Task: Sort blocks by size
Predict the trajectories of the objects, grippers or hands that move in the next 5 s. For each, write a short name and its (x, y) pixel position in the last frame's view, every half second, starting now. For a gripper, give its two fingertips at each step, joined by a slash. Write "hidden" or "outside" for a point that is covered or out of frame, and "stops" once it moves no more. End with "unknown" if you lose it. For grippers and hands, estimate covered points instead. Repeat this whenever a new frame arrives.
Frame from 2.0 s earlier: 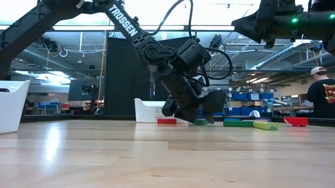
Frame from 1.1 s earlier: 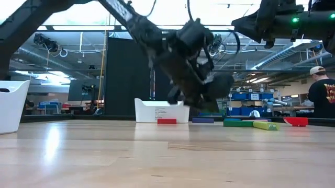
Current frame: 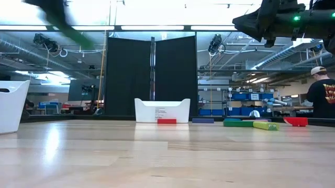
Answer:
robot's left gripper: (65, 35)/(67, 30) outside outside (30, 33)/(35, 26) (171, 15)/(183, 6) (223, 54)/(236, 48) (224, 83)/(235, 75) (182, 50)/(184, 34) (165, 36)/(165, 19) stops
robot's right gripper: (232, 21)/(234, 26) (232, 22)/(234, 26) (232, 22)/(234, 26) (225, 23)/(227, 27) (218, 53)/(220, 54) (297, 94)/(294, 94) outside/(329, 98) outside outside outside outside

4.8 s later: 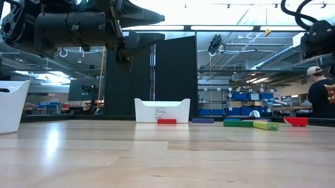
small red block: hidden hidden hidden hidden (237, 78) (199, 77) (177, 77) hidden hidden hidden hidden
robot's left gripper: (165, 35)/(164, 18) (165, 37)/(164, 20) (165, 39)/(164, 22) (164, 31)/(164, 13) (164, 17)/outside (162, 9)/outside (163, 13)/outside (163, 59)/(170, 49) (166, 90)/(177, 88) (160, 104)/(181, 100) (164, 107)/(187, 101)
robot's right gripper: outside outside outside outside (226, 77)/(228, 79) (184, 68)/(188, 70) (168, 75)/(175, 78) (191, 47)/(194, 53) (214, 20)/(212, 29) (218, 3)/(216, 12) (219, 1)/(217, 10)

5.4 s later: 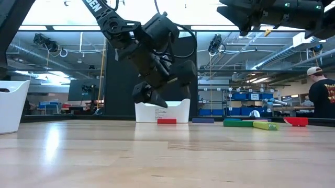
robot's left gripper: (168, 105)/(191, 97) (153, 122)/(178, 117) (156, 124)/(181, 121) (154, 125)/(180, 122) (154, 125)/(179, 122) (154, 124)/(179, 122) (155, 124)/(179, 121) (155, 123)/(179, 121) (154, 125)/(178, 123) (154, 127)/(178, 126) (156, 128)/(173, 127)
robot's right gripper: (219, 1)/(217, 10) outside/(217, 8) outside/(218, 1) stops

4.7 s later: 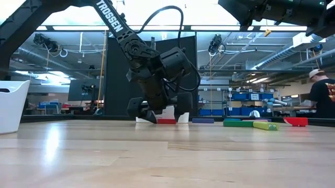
red rectangular block: (167, 121) (169, 121) (171, 121) (179, 90) (170, 42) (136, 19) hidden hidden hidden hidden hidden
robot's left gripper: (154, 128)/(175, 127) (157, 128)/(174, 127) (164, 122)/(182, 121) (171, 93)/(190, 89) (162, 45)/(179, 37) (75, 37)/(61, 10) outside outside (105, 7)/outside (114, 37)/(126, 12) (113, 4)/outside
robot's right gripper: outside/(218, 2) outside/(218, 2) outside/(218, 2) outside/(218, 2) outside/(217, 4) outside/(217, 6) outside/(217, 6) (219, 1)/(216, 10) (221, 64)/(224, 64) (237, 109)/(237, 107) (236, 128)/(235, 125)

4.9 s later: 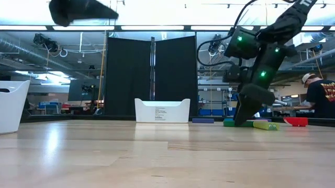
long green block: (239, 124) (238, 124) (189, 76) (97, 37) hidden hidden hidden hidden hidden hidden hidden
robot's left gripper: (118, 15)/outside outside outside outside outside outside outside outside outside (147, 33)/(161, 5) (160, 26)/outside
robot's right gripper: (236, 126)/(235, 122) (234, 129)/(233, 128) (183, 71)/(184, 75) (106, 8)/(109, 17) outside outside outside (18, 27)/(28, 34) (162, 35)/(164, 36) (227, 51)/(228, 51) (257, 86)/(258, 86)

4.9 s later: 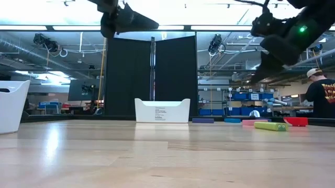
long lime block with eyes: (271, 126) (271, 126) (271, 126) (270, 126) (234, 118) (136, 55) (24, 18) hidden hidden hidden hidden
robot's left gripper: (159, 25)/outside (152, 15)/outside outside outside outside outside outside outside outside (144, 0)/outside (144, 8)/outside
robot's right gripper: (251, 85)/(251, 85) (269, 93)/(271, 92) (266, 120)/(276, 117) (261, 133)/(274, 131) (241, 128)/(246, 128) (132, 47)/(136, 56) outside/(4, 18) outside (113, 28)/(120, 36) (217, 53)/(220, 56) (273, 94)/(275, 92)

